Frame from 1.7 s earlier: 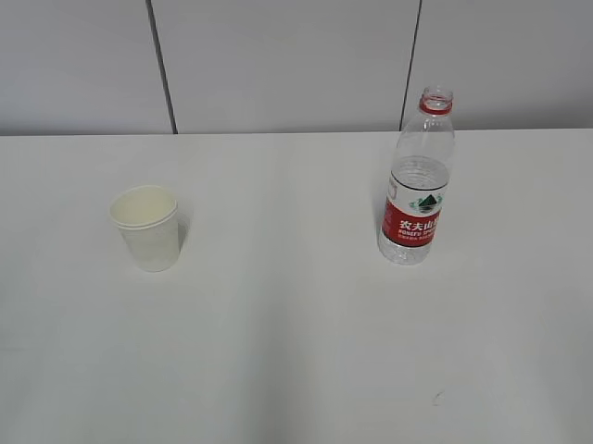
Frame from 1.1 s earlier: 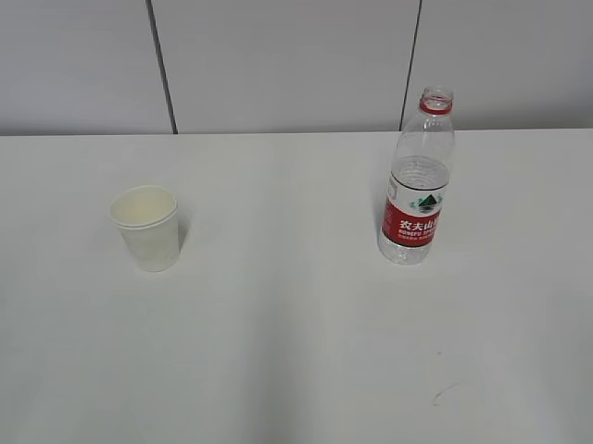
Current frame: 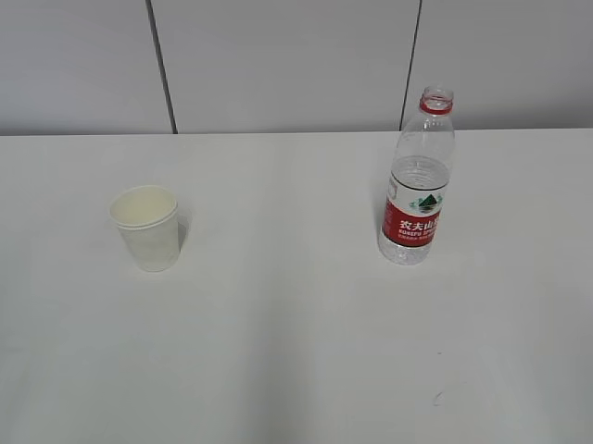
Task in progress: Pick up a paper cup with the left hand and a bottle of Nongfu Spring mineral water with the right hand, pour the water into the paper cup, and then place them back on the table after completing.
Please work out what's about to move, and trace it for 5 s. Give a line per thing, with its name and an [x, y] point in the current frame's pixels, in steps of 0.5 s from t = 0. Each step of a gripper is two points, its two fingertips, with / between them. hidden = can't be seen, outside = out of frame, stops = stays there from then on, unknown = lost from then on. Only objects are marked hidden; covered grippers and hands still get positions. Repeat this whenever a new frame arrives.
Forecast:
robot's left gripper: outside outside outside outside outside [3, 209]/[48, 218] [40, 224]/[81, 238] [63, 238]/[101, 252] [88, 272]/[125, 285] [117, 238]/[156, 252] [150, 226]/[185, 239]

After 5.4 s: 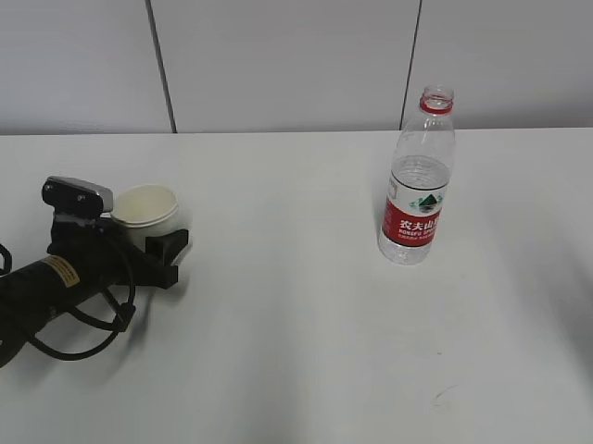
white paper cup: [148, 226] [151, 217] [154, 210] [153, 209] [153, 209] [153, 209] [153, 209] [156, 211] [163, 214] [169, 218] [224, 234]
robot's left gripper: [153, 228]/[181, 238] [161, 228]/[183, 236] [162, 213]/[184, 222] [162, 213]/[184, 222] [161, 212]/[183, 222] [161, 212]/[183, 222] [161, 212]/[183, 222] [161, 212]/[183, 222] [161, 212]/[183, 222] [178, 220]/[199, 232] [238, 241]/[257, 256]
robot's right gripper: outside outside [591, 181]/outside [495, 193]/[544, 183] [451, 205]/[493, 195] [435, 207]/[477, 196] [416, 202]/[455, 190] [393, 199]/[430, 186] [388, 192]/[420, 181] [391, 189]/[416, 181] [389, 193]/[415, 179]

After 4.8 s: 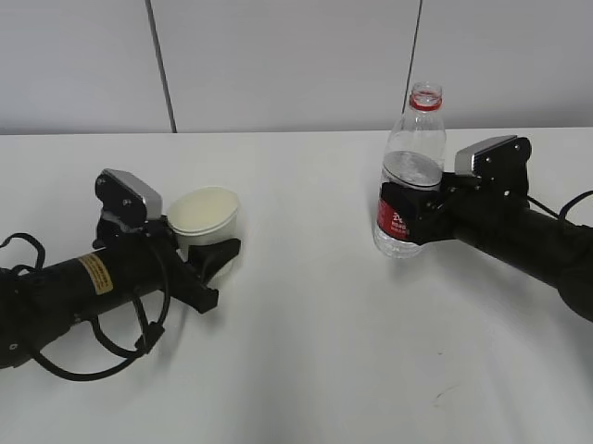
white paper cup: [206, 232] [251, 236] [284, 241] [293, 232] [297, 237] [300, 250] [303, 259] stops
clear water bottle with red label: [411, 176] [412, 174] [409, 166] [402, 161] [401, 161] [399, 161] [395, 160] [392, 155] [391, 152] [391, 148] [391, 144]
robot's left gripper: [216, 233]/[235, 248] [263, 245]/[283, 262] [292, 242]/[312, 259] [302, 233]/[322, 249] [306, 237]/[326, 254] [308, 255]/[327, 273] stops
robot's right gripper: [390, 192]/[415, 180] [392, 191]/[417, 176] [390, 185]/[413, 164] [390, 183]/[410, 155] [392, 184]/[408, 152] [393, 180]/[405, 146] [387, 174]/[397, 139] [387, 166]/[395, 130] [392, 163]/[398, 128] [392, 152]/[397, 117] [392, 150]/[397, 115]

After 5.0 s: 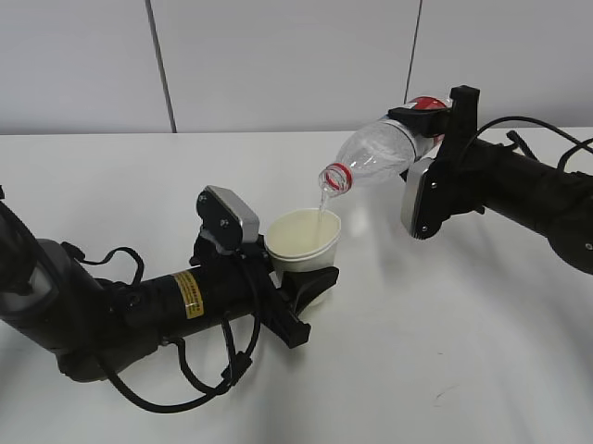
clear water bottle with red label: [391, 144] [391, 144] [391, 144] [391, 143] [391, 142] [391, 141] [391, 140] [391, 139] [392, 138] [393, 137] [404, 126]
robot's right gripper: [392, 150]/[397, 115] [392, 150]/[397, 115] [392, 150]/[397, 115] [394, 147]/[399, 113] [394, 147]/[399, 112] [394, 146]/[399, 112] [394, 145]/[399, 111] [394, 145]/[399, 110] [394, 145]/[400, 110] [393, 147]/[402, 112] [397, 140]/[416, 107]

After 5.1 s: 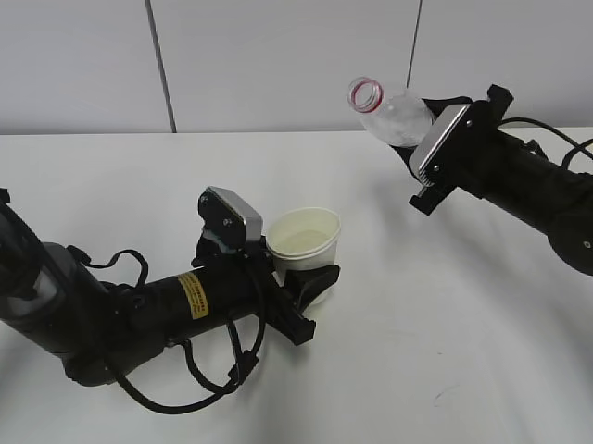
white paper cup: [304, 257] [303, 255] [290, 244] [235, 219] [199, 207] [180, 207] [160, 207] stops
clear water bottle with red label: [407, 123] [410, 120] [415, 135] [413, 135] [410, 134] [408, 133] [406, 131] [406, 131] [406, 133] [406, 135] [402, 152]
robot's left gripper: [312, 256]/[331, 274] [310, 255]/[330, 272] [297, 244]/[317, 259] [243, 218]/[263, 229] [190, 201]/[211, 209] [172, 203]/[193, 212] [165, 212]/[187, 219] [165, 211]/[186, 219] [152, 210]/[189, 221] [142, 229]/[180, 240] [120, 229]/[161, 241]
robot's right gripper: [396, 139]/[418, 108] [394, 141]/[421, 119] [394, 152]/[422, 139] [390, 152]/[417, 141] [390, 151]/[417, 139] [387, 147]/[414, 135] [384, 149]/[411, 137] [384, 148]/[410, 137] [384, 152]/[410, 141] [384, 152]/[410, 141] [383, 158]/[409, 146]

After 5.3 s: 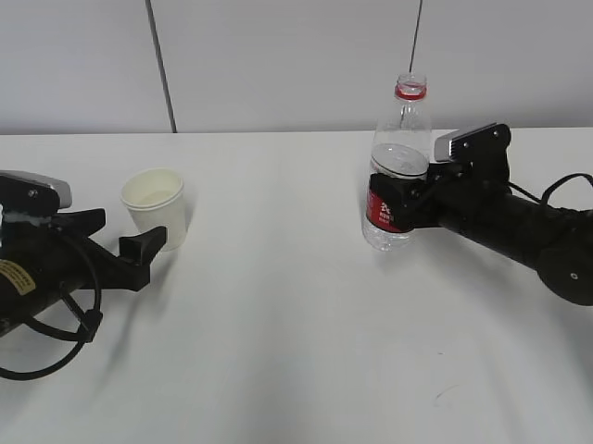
robot's left gripper: [114, 222]/[156, 234] [114, 222]/[156, 235] [114, 222]/[156, 235] [116, 223]/[157, 235] [112, 220]/[153, 234] [81, 186]/[128, 197] [67, 152]/[116, 162] [40, 122]/[92, 128] outside/[49, 196] outside/[25, 231] outside
robot's right gripper: [377, 181]/[401, 171] [376, 182]/[400, 172] [370, 187]/[407, 172] [387, 204]/[427, 192] [413, 186]/[457, 174] [439, 153]/[486, 139] [471, 104]/[522, 93] [524, 104]/[579, 102] [548, 176]/outside [564, 178]/outside outside

